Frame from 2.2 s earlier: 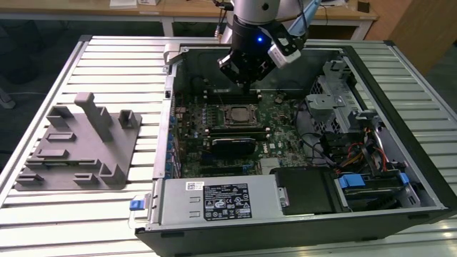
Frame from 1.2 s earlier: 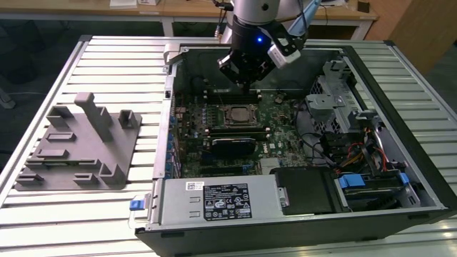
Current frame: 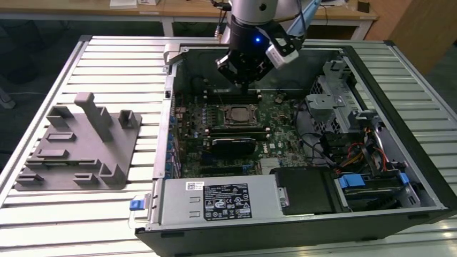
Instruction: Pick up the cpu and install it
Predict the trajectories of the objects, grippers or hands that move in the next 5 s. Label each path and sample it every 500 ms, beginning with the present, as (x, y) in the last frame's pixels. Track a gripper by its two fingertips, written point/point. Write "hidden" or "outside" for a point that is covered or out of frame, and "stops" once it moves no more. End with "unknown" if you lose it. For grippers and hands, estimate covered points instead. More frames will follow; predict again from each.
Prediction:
gripper: (242, 94)/(242, 94) (242, 94)/(242, 94) (241, 94)/(241, 95) (240, 95)/(240, 95) (240, 95)/(239, 95) (239, 96)/(238, 96) (237, 96)/(237, 96) (229, 98)/(228, 98) (226, 99)/(226, 99) (225, 99)/(225, 99) (219, 100)/(219, 100)

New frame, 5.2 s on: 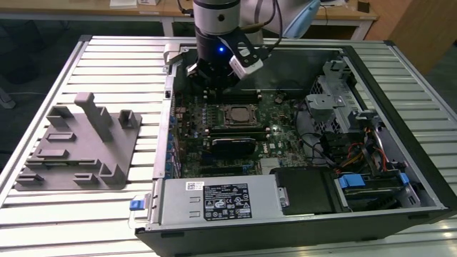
gripper: (219, 99)/(218, 99) (218, 98)/(218, 98) (217, 99)/(217, 99) (217, 99)/(216, 99) (215, 98)/(214, 98) (213, 95)/(212, 95) stops

